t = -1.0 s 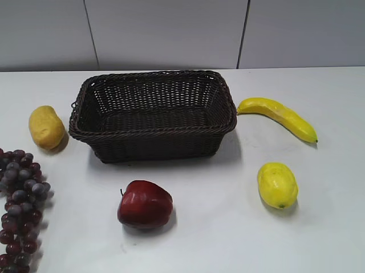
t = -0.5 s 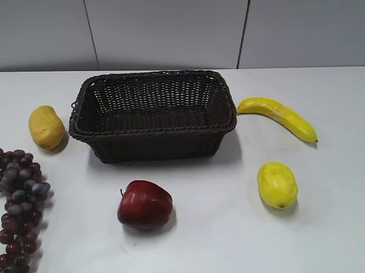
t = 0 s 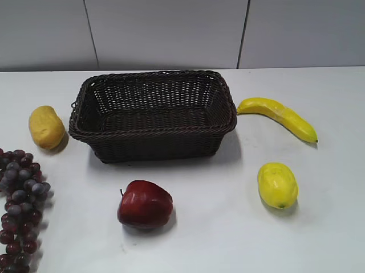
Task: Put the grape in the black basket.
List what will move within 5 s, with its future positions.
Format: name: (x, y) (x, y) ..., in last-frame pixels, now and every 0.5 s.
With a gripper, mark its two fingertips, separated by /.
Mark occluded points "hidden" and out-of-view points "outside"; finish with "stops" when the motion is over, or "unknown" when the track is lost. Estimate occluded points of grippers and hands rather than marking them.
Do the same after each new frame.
bunch of purple grapes: (21, 207) (21, 207) (21, 207) (22, 207) (24, 201) (25, 200) (22, 175) (28, 67) (77, 30) (123, 79) (139, 115)
robot's left gripper: outside outside outside/(17, 183) outside/(26, 176) (4, 176)/(39, 168) (20, 178)/(32, 175) (8, 157)/(14, 155) outside outside (115, 64)/(120, 63) (101, 70)/(127, 67)

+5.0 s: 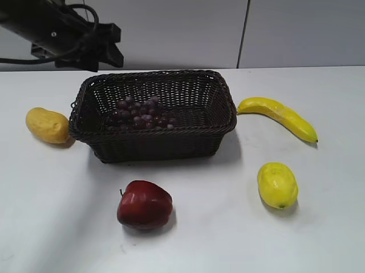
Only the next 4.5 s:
robot's left gripper: (99, 67)/(126, 64) (20, 34)/(53, 38) outside outside stops

